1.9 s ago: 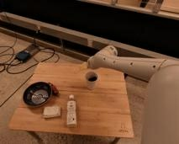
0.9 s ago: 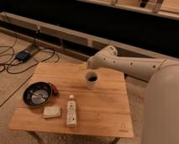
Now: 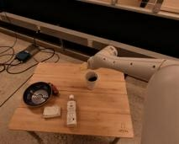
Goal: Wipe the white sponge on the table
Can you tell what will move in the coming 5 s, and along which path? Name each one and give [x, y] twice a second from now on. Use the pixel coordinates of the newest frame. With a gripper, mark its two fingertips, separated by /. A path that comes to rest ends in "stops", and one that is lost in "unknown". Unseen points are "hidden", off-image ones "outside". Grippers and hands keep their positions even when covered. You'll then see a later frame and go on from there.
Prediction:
robot's right gripper: [81, 70]/[96, 66] [81, 70]/[96, 66] [81, 70]/[96, 66] [80, 70]/[96, 66] [73, 76]/[88, 68] [68, 88]/[82, 76] [61, 102]/[73, 86] [55, 110]/[65, 92] [52, 116]/[60, 97] [51, 116]/[60, 97] [51, 117]/[58, 98]

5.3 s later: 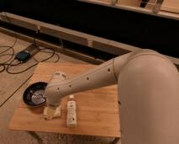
robot's right gripper: [49, 119]/[55, 99] [49, 122]/[54, 102] [50, 123]/[55, 104] [50, 122]/[55, 103] [51, 122]/[56, 103] [52, 122]/[57, 104] [53, 118]/[56, 108] [54, 112]/[55, 111] [55, 112]/[55, 111] [54, 113]/[54, 112] [57, 111]/[57, 110]

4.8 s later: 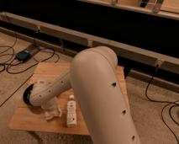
white sponge: [53, 114] [57, 110] [61, 108] [63, 111] [61, 117] [55, 121] [50, 121] [50, 118] [54, 112] [61, 109] [66, 111]
white plastic bottle: [72, 111] [72, 111] [73, 112] [75, 112] [76, 113] [76, 113] [76, 113] [76, 113] [76, 113] [76, 113] [79, 114]
robot's right gripper: [56, 113]/[56, 111] [60, 109]/[60, 107] [65, 107]/[66, 106] [67, 111]/[67, 110] [64, 116]/[64, 115] [57, 121]/[57, 119] [52, 121]/[52, 120] [51, 118]/[51, 117] [56, 112]/[56, 111] [64, 108]/[64, 107] [70, 111]/[70, 110]

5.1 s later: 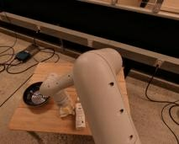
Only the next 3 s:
white sponge: [67, 111] [62, 117] [57, 123] [53, 125] [51, 120] [50, 116] [49, 114]
robot's right gripper: [70, 112]/[70, 111] [67, 118]/[67, 117] [60, 124]/[60, 123] [53, 126]/[53, 125] [48, 123]/[48, 122] [48, 117]/[48, 116] [51, 113]/[51, 112]

